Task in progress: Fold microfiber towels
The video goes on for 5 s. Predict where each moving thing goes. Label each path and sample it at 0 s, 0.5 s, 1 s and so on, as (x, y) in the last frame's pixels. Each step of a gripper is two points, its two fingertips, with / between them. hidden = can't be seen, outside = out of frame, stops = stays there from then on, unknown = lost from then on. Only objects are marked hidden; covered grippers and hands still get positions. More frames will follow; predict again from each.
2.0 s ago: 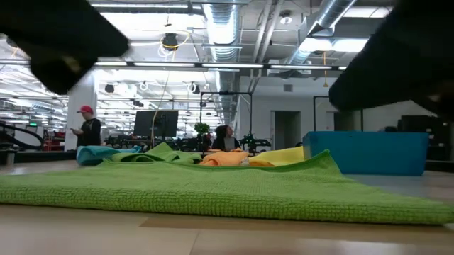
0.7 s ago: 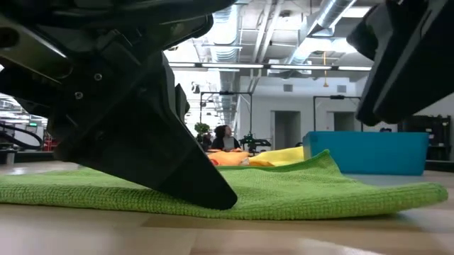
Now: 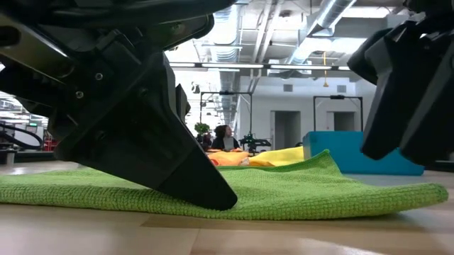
green microfiber towel: (213, 190) (213, 190) (213, 190) (207, 186) (202, 182) (195, 174) (186, 156) (169, 144) (140, 143) (146, 155) (151, 167)
robot's left gripper: (227, 210)/(227, 210) (252, 191)/(252, 191) (233, 122)/(233, 122) (212, 145)/(212, 145) (198, 168)/(198, 168) (177, 156)/(177, 156) (113, 152)/(113, 152) (111, 182)/(111, 182) (141, 199)/(141, 199) (154, 196)/(154, 196) (157, 193)/(157, 193)
robot's right gripper: (422, 159)/(373, 153) (436, 187)/(383, 172) outside/(392, 206) (449, 243)/(414, 224) (371, 175)/(368, 173) (255, 114)/(254, 115) (200, 91)/(200, 93) (157, 64)/(159, 66) (133, 52)/(135, 55) (111, 120)/(114, 121) (105, 153)/(108, 153)

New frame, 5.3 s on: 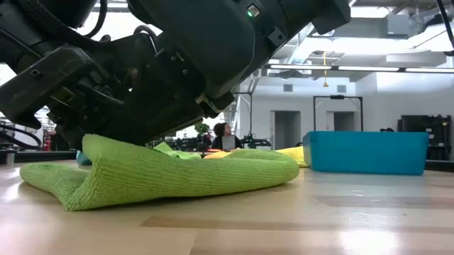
green microfiber towel: (155, 174) (150, 175) (146, 176) (142, 176) (142, 178) (143, 180) (143, 180) (143, 180) (143, 181) stops
robot's left gripper: (158, 191)/(158, 191) (149, 165)/(149, 165) (156, 138)/(156, 138) (168, 52)/(168, 52) (160, 134)/(160, 134) (101, 157)/(101, 157) (123, 105)/(123, 105) (88, 138)/(88, 138) (80, 170)/(80, 170) (60, 193)/(60, 193) (65, 191)/(65, 191)
robot's right gripper: (107, 153)/(112, 152) (92, 145)/(111, 144) (129, 86)/(146, 97) (187, 139)/(196, 139) (188, 173)/(196, 169) (188, 176)/(196, 172) (179, 123)/(188, 125) (197, 131)/(205, 130) (210, 152)/(217, 148) (196, 113)/(204, 115) (96, 100)/(115, 109)

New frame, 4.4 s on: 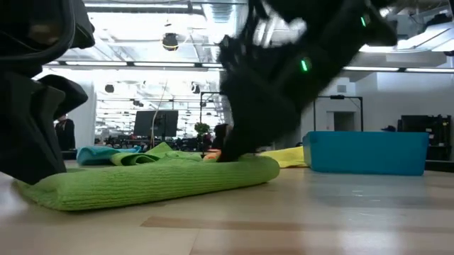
green microfiber towel: (143, 182) (141, 183) (139, 184) (137, 184) (136, 183) (136, 184) (134, 184) (132, 184) stops
robot's left gripper: (58, 192)/(58, 192) (62, 192)/(62, 192) (68, 191)/(68, 191) (77, 163)/(77, 163) (66, 87)/(66, 87) (46, 124)/(46, 124) (48, 125)/(49, 125) (31, 142)/(37, 137) (29, 143)/(36, 138) (20, 149)/(27, 144) (26, 181)/(33, 176)
robot's right gripper: (215, 157)/(222, 155) (115, 79)/(131, 91) (43, 200)/(71, 195) (58, 169)/(83, 169) (107, 51)/(124, 62) (72, 130)/(92, 133) (68, 189)/(89, 186) (18, 110)/(47, 115) (52, 170)/(74, 168) (54, 194)/(76, 190) (54, 193)/(76, 189)

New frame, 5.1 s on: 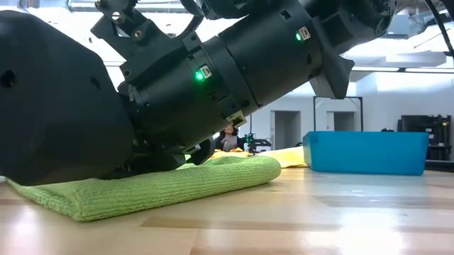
green microfiber towel: (130, 185) (135, 184) (136, 184) (126, 183) (127, 177) (128, 171) (129, 166) (129, 164) (147, 152) (160, 147) (147, 162)
robot's left gripper: (25, 184)/(32, 179) (18, 183)/(18, 183) (34, 165)/(34, 165) (40, 162)/(40, 162) (39, 120)/(39, 120) (98, 76)/(98, 76) (107, 67)/(107, 67) (100, 64)/(100, 64) (132, 24)/(132, 24) (154, 8)/(154, 8) (171, 37)/(171, 37)
robot's right gripper: (53, 191)/(76, 187) (86, 72)/(105, 80) (118, 97)/(142, 108) (89, 205)/(118, 205) (113, 105)/(137, 113) (163, 141)/(179, 142) (152, 163)/(168, 163) (188, 158)/(204, 158) (177, 193)/(193, 190) (177, 195)/(193, 191) (179, 198)/(194, 193)

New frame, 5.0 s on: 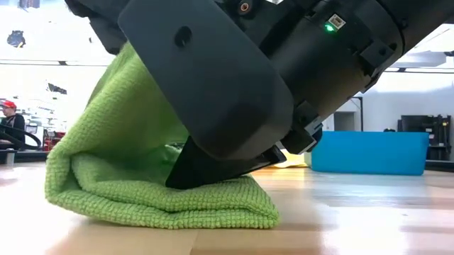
green microfiber towel: (147, 162) (142, 169) (147, 172) (145, 173) (146, 175) (146, 173) (145, 173) (145, 172) (150, 174) (157, 179) (165, 184)
robot's left gripper: (171, 37)/(171, 37) (172, 75)/(172, 75) (171, 81)/(165, 68) outside (85, 51)/(76, 32) (73, 138)/(80, 114) (66, 166)/(71, 148) (103, 114)/(103, 113) (167, 78)/(167, 78) (185, 75)/(185, 75) (194, 89)/(194, 89)
robot's right gripper: (179, 198)/(194, 193) (174, 197)/(190, 193) (179, 188)/(194, 184) (178, 183)/(193, 179) (183, 185)/(197, 181) (180, 183)/(194, 179) (179, 182)/(194, 178) (180, 183)/(194, 179) (206, 151)/(217, 148) (259, 151)/(265, 145) (270, 72)/(277, 77)

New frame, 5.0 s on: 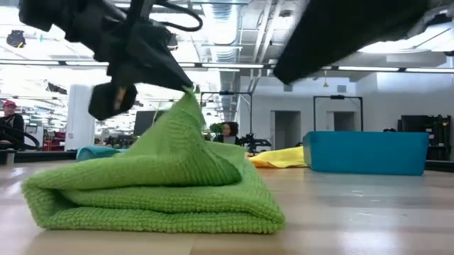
green microfiber towel: (165, 184) (173, 183) (182, 181) (182, 181) (182, 181) (182, 181) (182, 182) (184, 185) (193, 195) (199, 197) (201, 197)
robot's left gripper: (194, 89)/(194, 89) (230, 80)/(230, 80) (235, 80)/(235, 80) (235, 80)/(235, 80) (233, 83)/(233, 83) (233, 84)/(233, 83) (233, 84)/(233, 84) (231, 85)/(233, 80) (157, 54)/(156, 53) (176, 84)/(175, 84) (200, 119)/(200, 119)
robot's right gripper: (270, 72)/(277, 77) (229, 72)/(249, 86) (213, 95)/(263, 124) (231, 123)/(278, 144) (209, 123)/(251, 141) (222, 145)/(235, 149) (231, 139)/(232, 140) (254, 130)/(256, 132) (268, 133)/(272, 135) (276, 131)/(282, 134) (282, 133)/(287, 135)

